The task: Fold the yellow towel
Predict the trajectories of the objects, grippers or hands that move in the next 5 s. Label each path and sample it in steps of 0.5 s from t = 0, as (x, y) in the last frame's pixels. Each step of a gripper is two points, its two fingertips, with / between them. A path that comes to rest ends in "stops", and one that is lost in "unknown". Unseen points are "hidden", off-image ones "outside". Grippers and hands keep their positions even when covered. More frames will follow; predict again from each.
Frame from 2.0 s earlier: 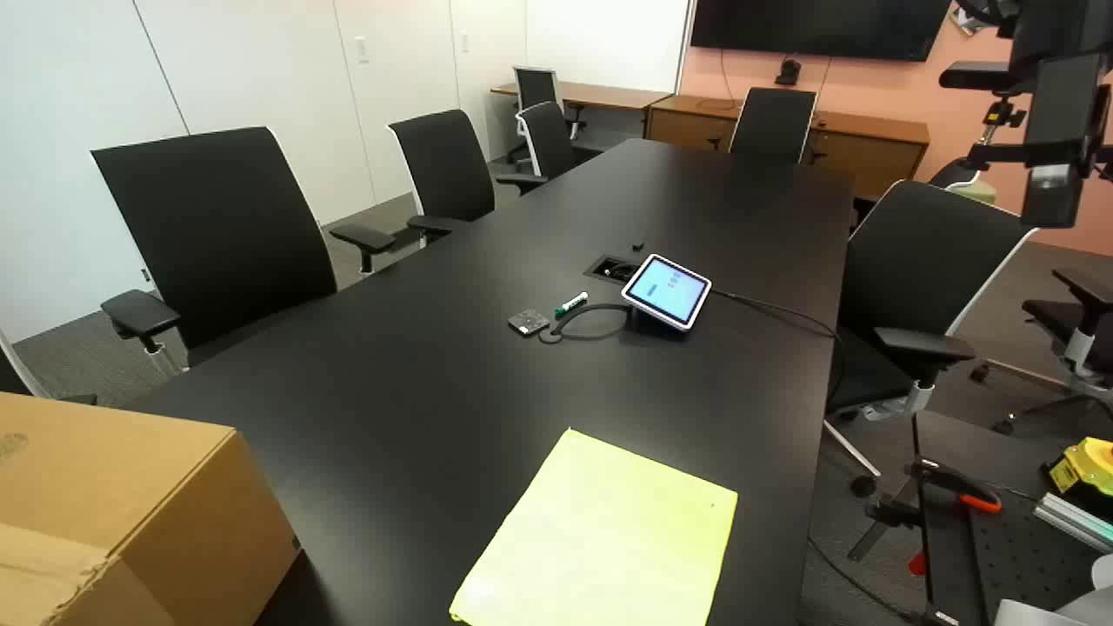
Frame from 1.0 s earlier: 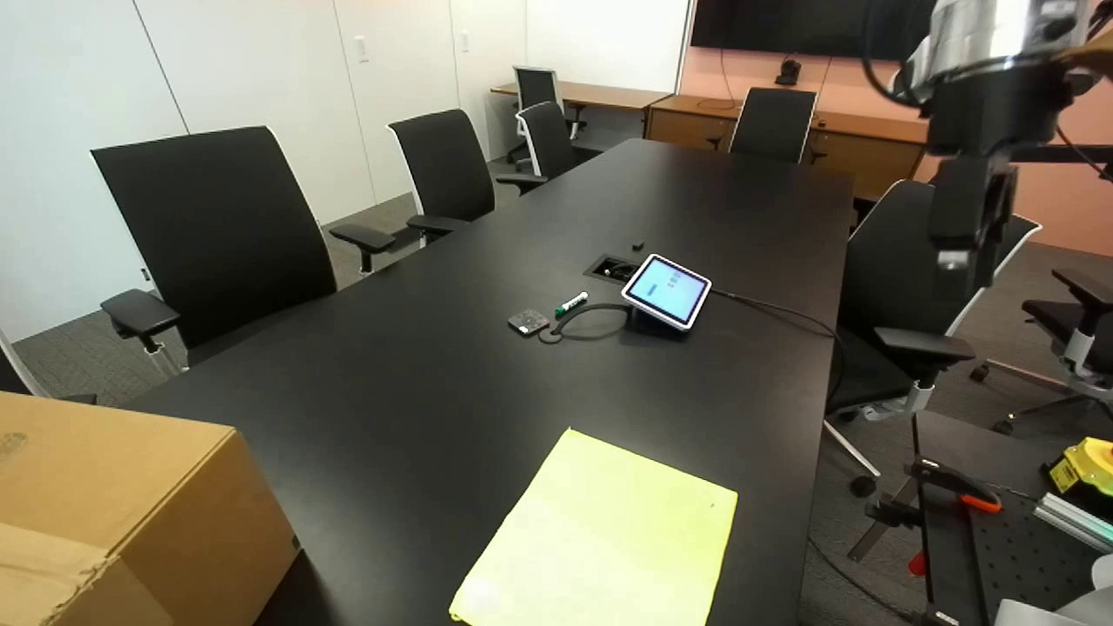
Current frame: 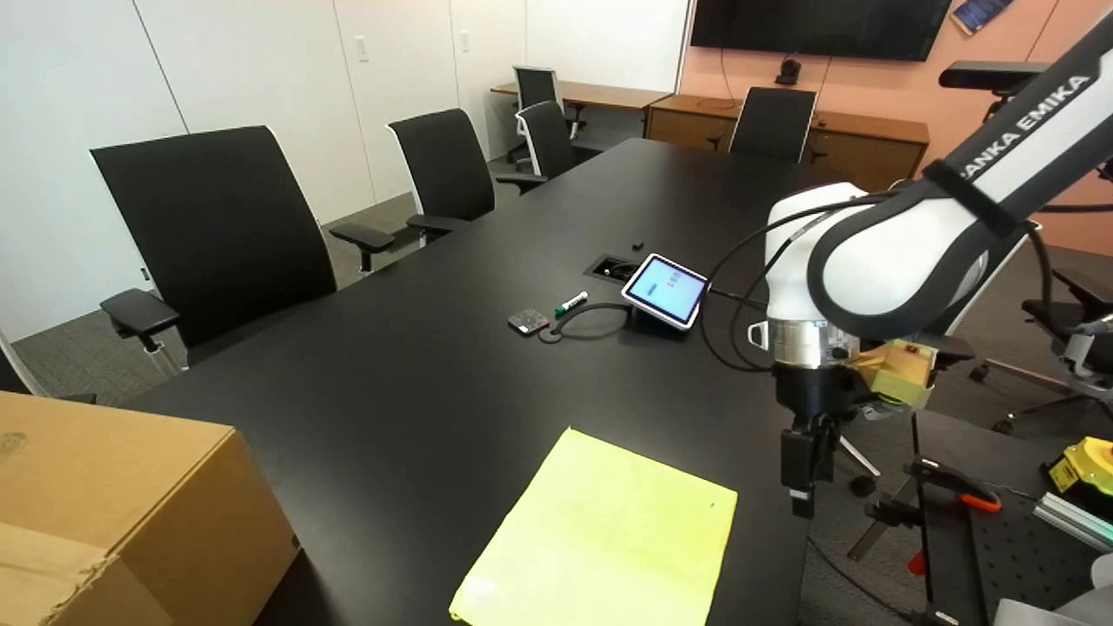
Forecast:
gripper: (823, 478)/(805, 513) (775, 504)/(749, 538) (762, 516)/(736, 550) (751, 507)/(729, 541) (740, 501)/(719, 535) (725, 484)/(700, 512) (722, 478)/(696, 505) (722, 479)/(695, 505) (720, 484)/(694, 510) (708, 504)/(698, 515) (700, 510)/(699, 511)

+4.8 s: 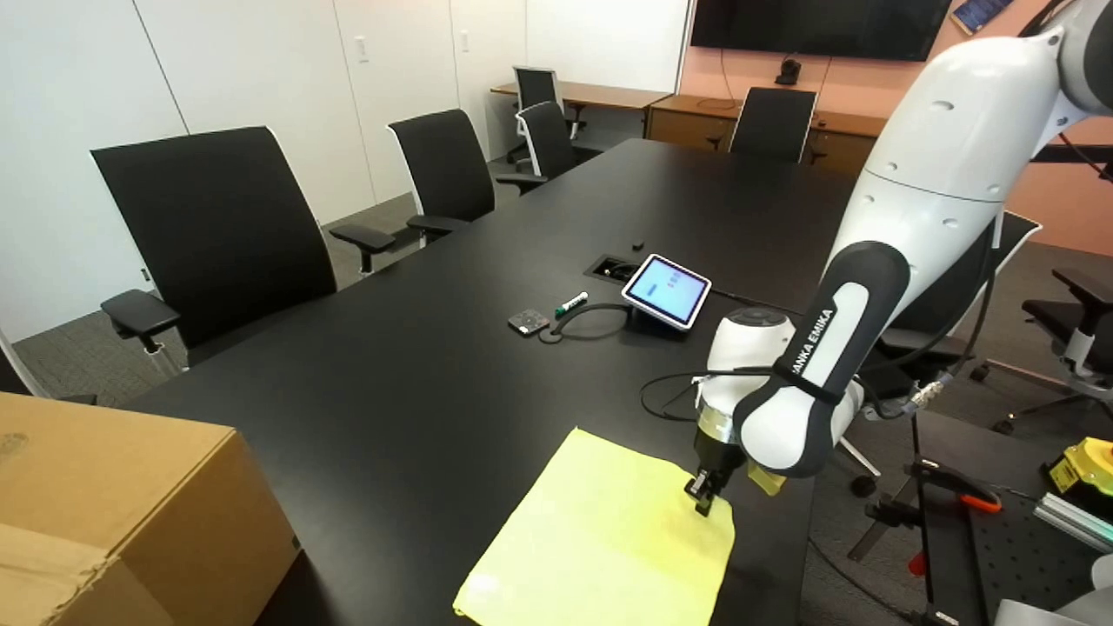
yellow towel: (607, 556) (599, 557) (590, 558) (580, 559) stops
gripper: (703, 510)/(702, 511) (683, 509)/(682, 510) (654, 478)/(653, 479) (619, 448)/(618, 449) (585, 448)/(581, 449) (572, 411)/(543, 416) (620, 450)/(577, 464) (667, 537)/(626, 572) (685, 596)/outside (676, 595)/outside (674, 596)/outside

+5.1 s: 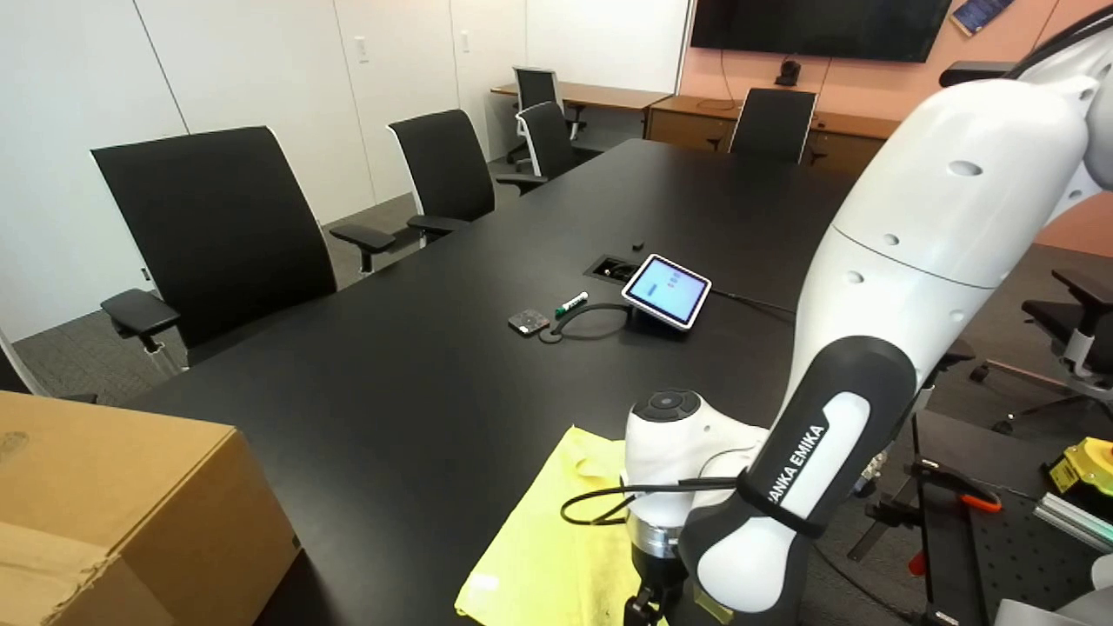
yellow towel: (576, 562) (576, 562) (576, 562) (576, 562) (569, 556) (557, 549) (548, 544) (539, 543) (528, 543) stops
gripper: (671, 594)/outside (663, 593)/outside (656, 596)/outside (636, 611)/outside (635, 601)/(634, 604) (609, 567)/(607, 571) (555, 560)/(553, 563) (529, 581)/(528, 585) (482, 591)/(479, 602) (434, 561)/(409, 620) (546, 472)/(514, 536)

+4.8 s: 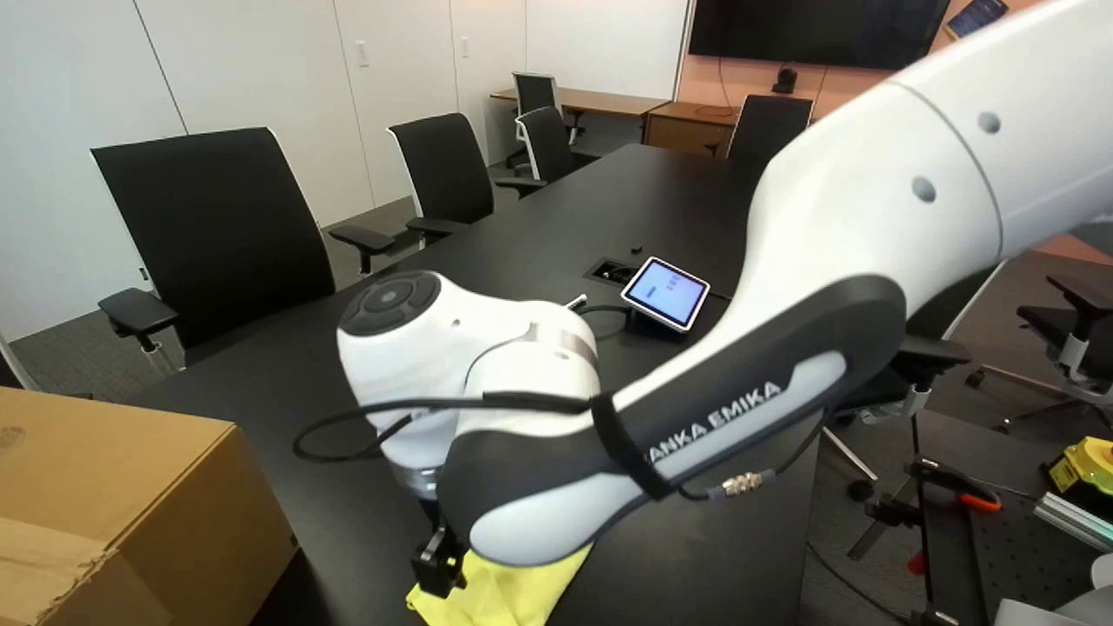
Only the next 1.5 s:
gripper: (490, 504)/(457, 576) (620, 452)/(586, 508) (730, 438)/(692, 481) (843, 377)/(829, 414)

